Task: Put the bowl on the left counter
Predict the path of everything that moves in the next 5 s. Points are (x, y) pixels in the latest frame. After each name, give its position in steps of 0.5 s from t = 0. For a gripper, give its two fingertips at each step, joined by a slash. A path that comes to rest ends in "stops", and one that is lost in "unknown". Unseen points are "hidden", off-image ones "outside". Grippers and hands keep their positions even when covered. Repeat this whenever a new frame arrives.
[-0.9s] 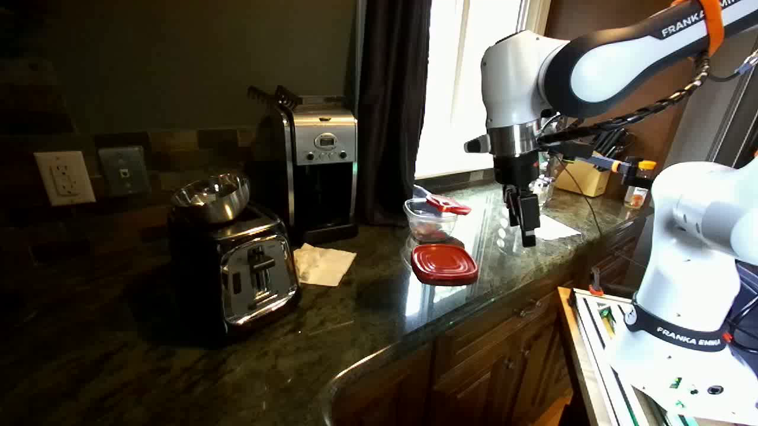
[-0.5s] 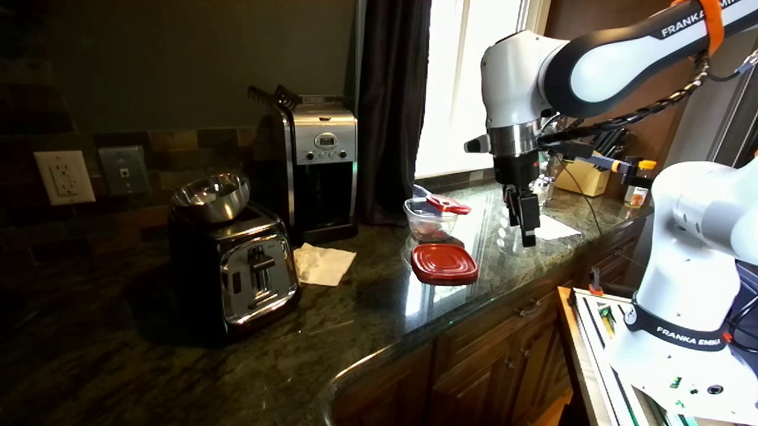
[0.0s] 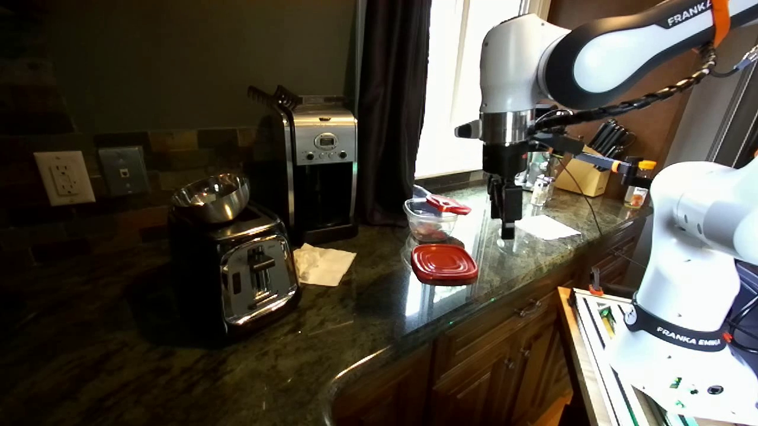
stainless steel bowl: (211, 198) (211, 198) (211, 198) (211, 198) (211, 198) (211, 198) (211, 198) (211, 198) (210, 196) (184, 187) (135, 192)
gripper: (497, 219)/(508, 238) (416, 162)/(409, 170) (389, 144)/(374, 145) (337, 108)/(294, 101) (312, 113)/(264, 115) (286, 147)/(232, 153) (279, 156)/(225, 163) (268, 176)/(229, 182) (256, 183)/(247, 184) (230, 161)/(228, 162) (204, 163)/(202, 163)

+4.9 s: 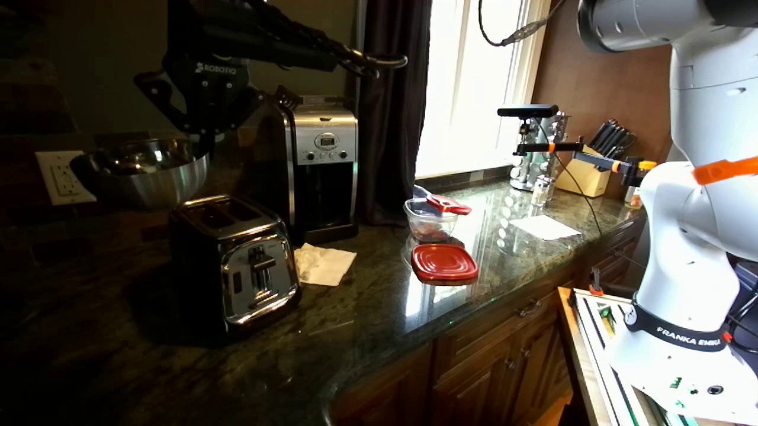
stainless steel bowl: (141, 173) (119, 243) (97, 314) (140, 415) hidden hidden hidden hidden hidden hidden hidden
gripper: (204, 155)/(202, 155) (205, 163)/(203, 163) (157, 257)/(155, 258) (182, 374)/(180, 376) (157, 396)/(155, 398) (140, 406)/(138, 408) outside outside (159, 303)/(46, 352) (264, 249)/(187, 271) (275, 257)/(203, 287)

